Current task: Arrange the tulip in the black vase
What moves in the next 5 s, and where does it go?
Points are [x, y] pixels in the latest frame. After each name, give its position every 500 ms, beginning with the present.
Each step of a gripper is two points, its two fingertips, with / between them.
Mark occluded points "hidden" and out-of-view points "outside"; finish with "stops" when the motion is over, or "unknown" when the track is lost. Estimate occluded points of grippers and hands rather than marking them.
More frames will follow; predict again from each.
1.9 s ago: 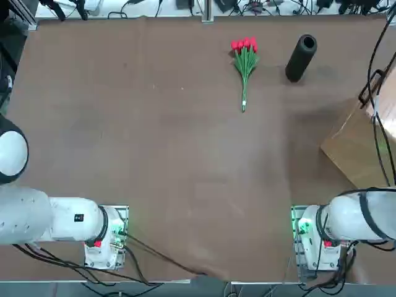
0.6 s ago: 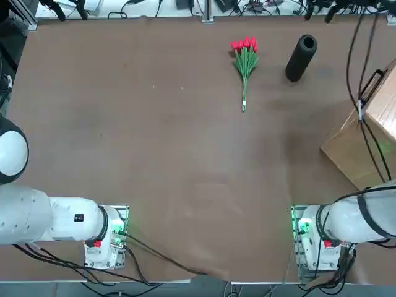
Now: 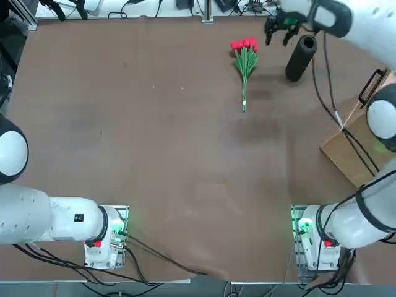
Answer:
red tulip bunch: [245, 67] [245, 67] [245, 67] [245, 67] [245, 67] [245, 67] [248, 65] [252, 62] [260, 50] [274, 29] [288, 14]
right gripper: [267, 45]/[285, 45] [250, 62]/[266, 64] [242, 76]/[257, 77] [240, 81]/[255, 82] [240, 81]/[254, 82] [239, 81]/[253, 82] [243, 78]/[253, 79] [248, 74]/[254, 75] [255, 62]/[260, 62] [269, 40]/[273, 41] [283, 22]/[287, 23]

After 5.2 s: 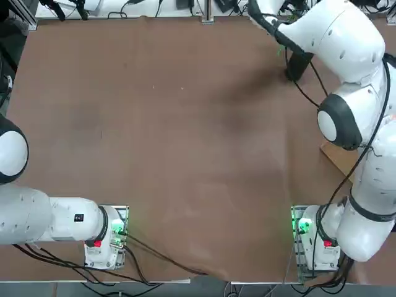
red tulip bunch: [293, 10] hidden hidden hidden hidden [322, 6] [322, 7] [323, 9] [324, 11] [325, 12] [325, 15]
right gripper: [290, 17]/[294, 18] [299, 12]/[303, 14] [307, 10]/[310, 12] [314, 10]/[316, 13] [318, 10]/[320, 13] [321, 11]/[322, 14] [322, 12]/[323, 16] [322, 14]/[323, 17] [322, 20]/[324, 24] [322, 24]/[323, 28] [321, 25]/[322, 32]

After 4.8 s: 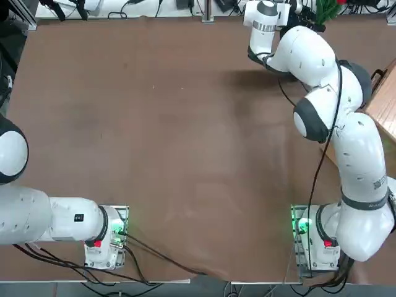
red tulip bunch: [325, 14] [325, 16] [322, 21] [319, 25] [318, 27] hidden hidden [319, 27] stops
right gripper: [322, 26]/[323, 30] [321, 24]/[322, 33] [312, 17]/[315, 32] [308, 11]/[311, 26] [306, 6]/[311, 20] [304, 5]/[314, 15] [303, 3]/[317, 11] outside outside outside [333, 10]/[355, 9]

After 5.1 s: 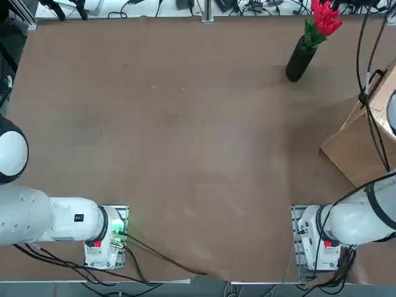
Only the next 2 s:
right gripper: [333, 10]/[355, 9] [337, 16]/[360, 16] [339, 20]/[362, 19] [344, 22]/[368, 21] [347, 22]/[370, 21]

